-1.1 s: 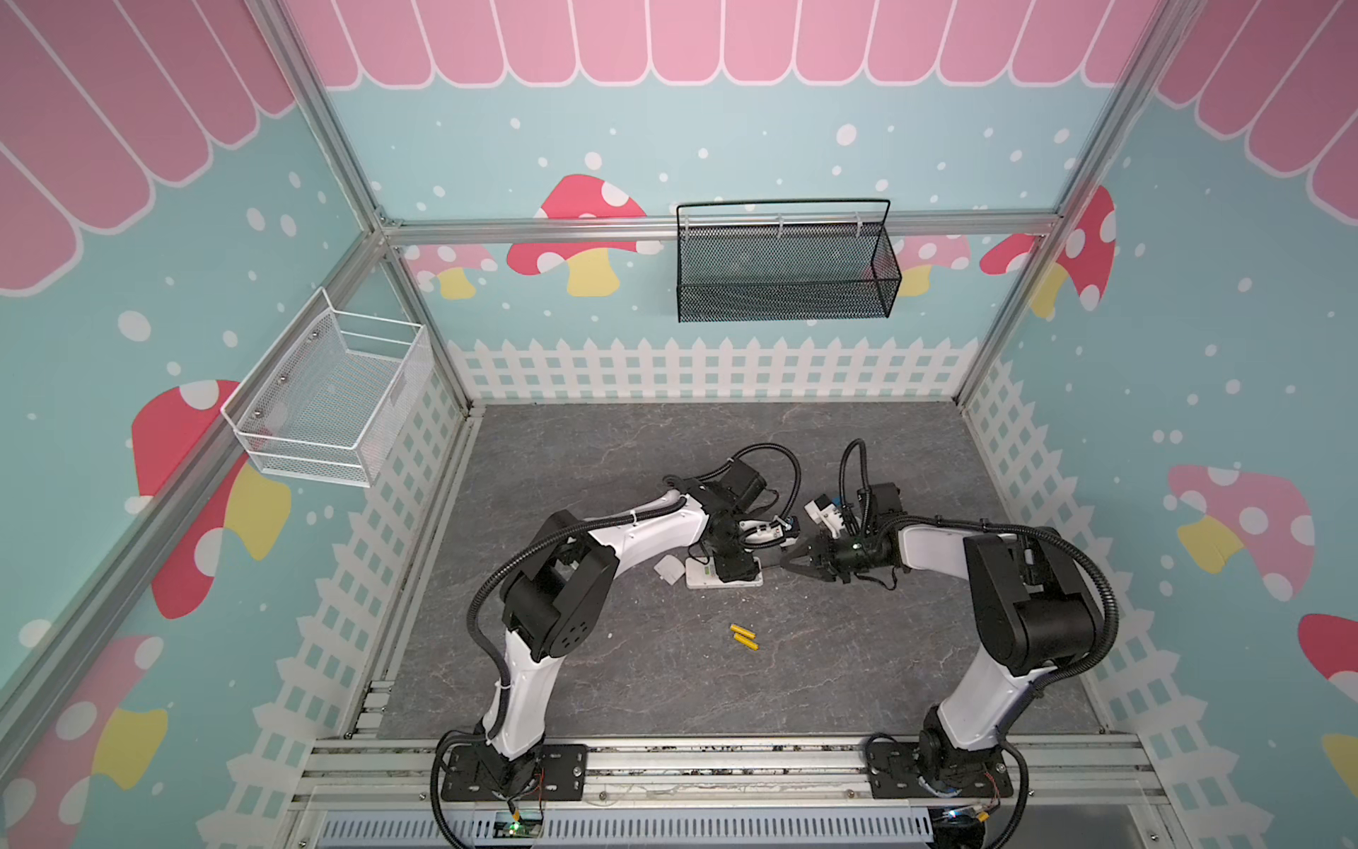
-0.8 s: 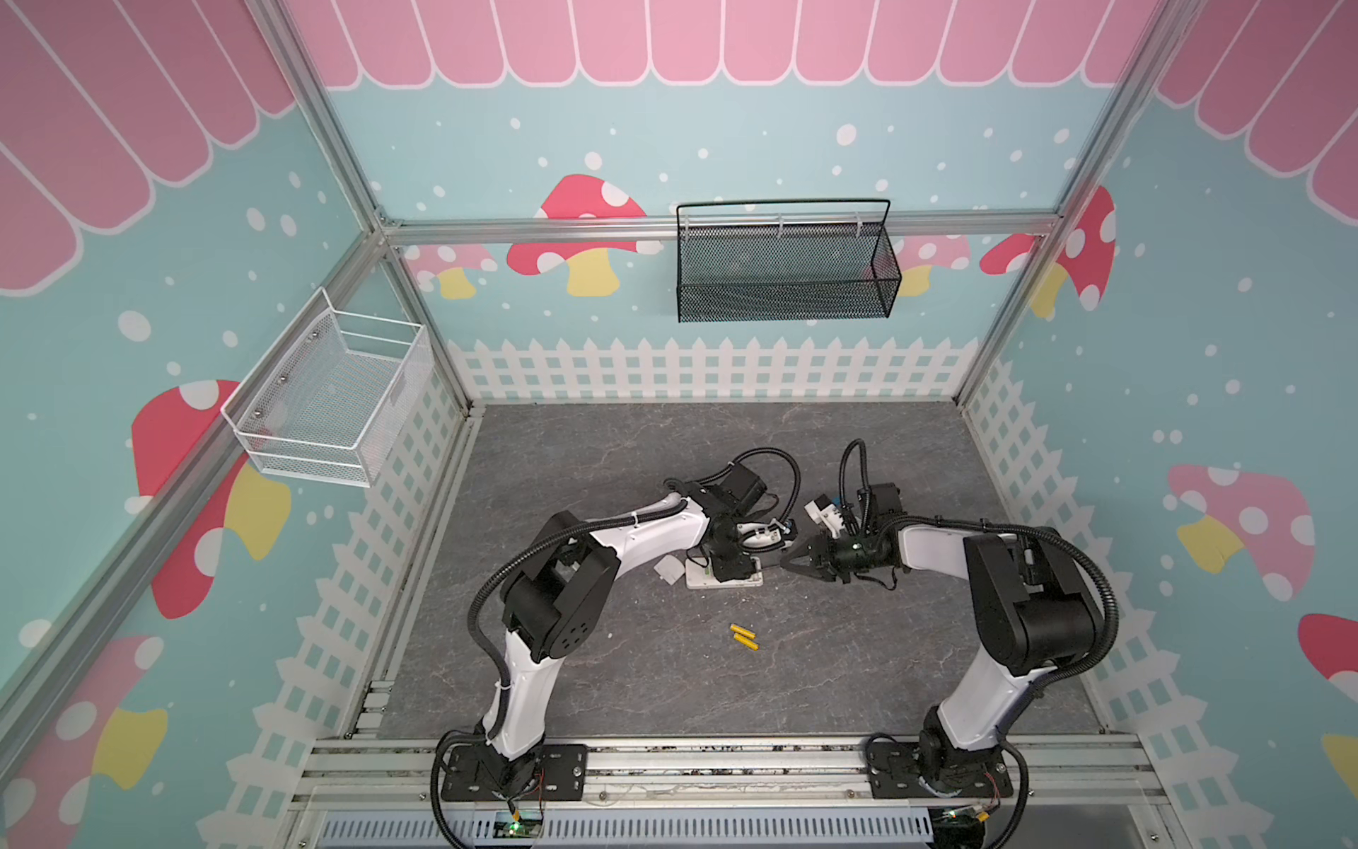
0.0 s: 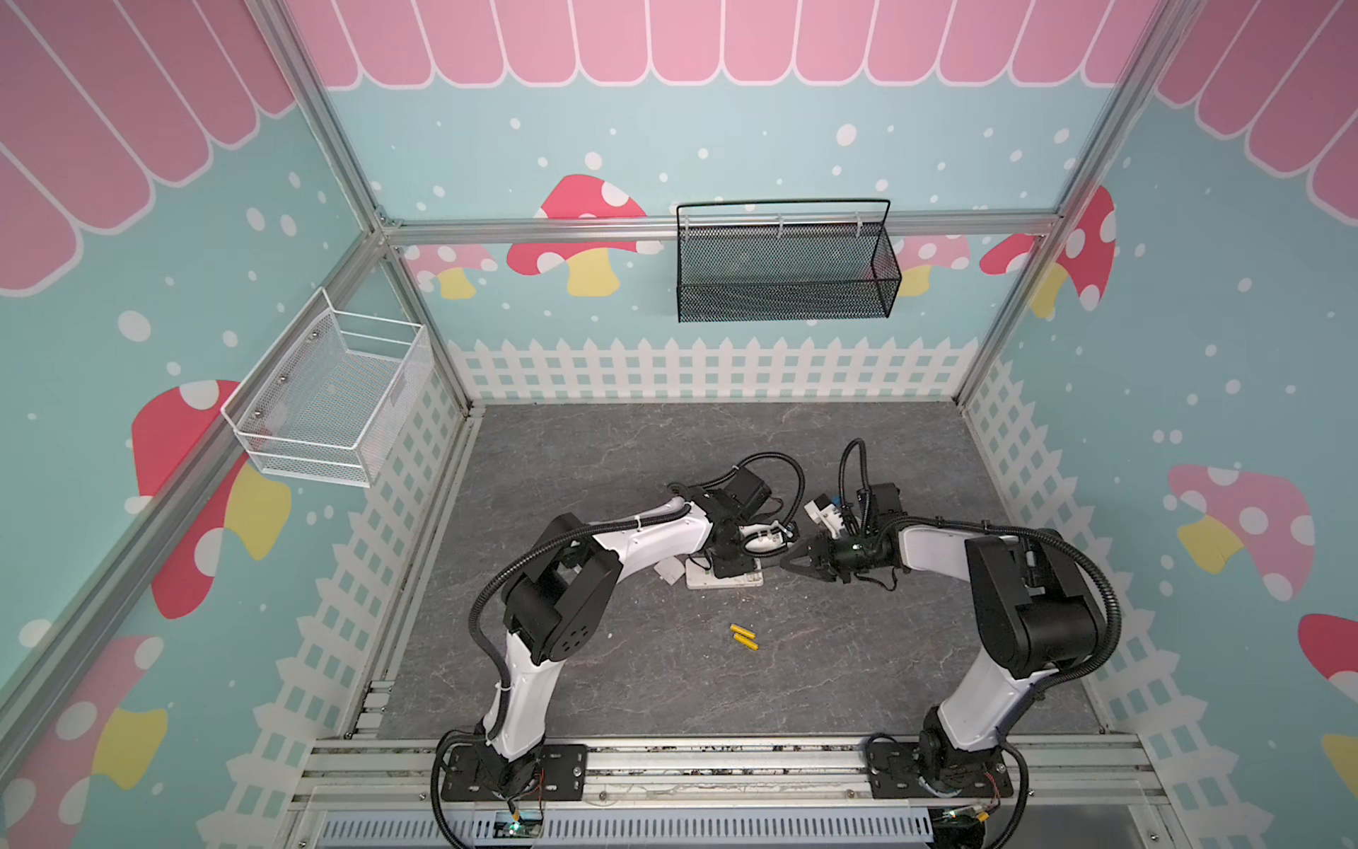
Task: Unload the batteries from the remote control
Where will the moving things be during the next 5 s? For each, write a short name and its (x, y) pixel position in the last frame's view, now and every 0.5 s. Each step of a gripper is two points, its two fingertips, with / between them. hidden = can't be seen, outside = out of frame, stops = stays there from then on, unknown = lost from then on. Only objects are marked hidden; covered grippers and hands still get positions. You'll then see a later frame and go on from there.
clear-handled screwdriver: (785, 562) (799, 550) (833, 530) (843, 521) (830, 521) (806, 536) (786, 543) stops
small black battery: hidden (781, 541) (781, 541) (781, 541) (781, 541) (781, 541) (771, 538) (752, 533) stops
left gripper: (719, 575)/(747, 571) (713, 566)/(740, 562) (711, 555)/(736, 550) (707, 548)/(734, 538) (686, 535)/(713, 520) (638, 543)/(653, 517) (608, 546)/(617, 514) (605, 543)/(614, 510) (592, 541)/(600, 507) (580, 543)/(588, 504) (573, 543)/(581, 503)
right gripper: (785, 567)/(785, 556) (799, 554)/(800, 545) (831, 535)/(835, 525) (840, 528)/(845, 517) (829, 527)/(835, 516) (824, 543)/(826, 524) (827, 542)/(828, 514) (855, 533)/(858, 500) (882, 550)/(888, 518) stops

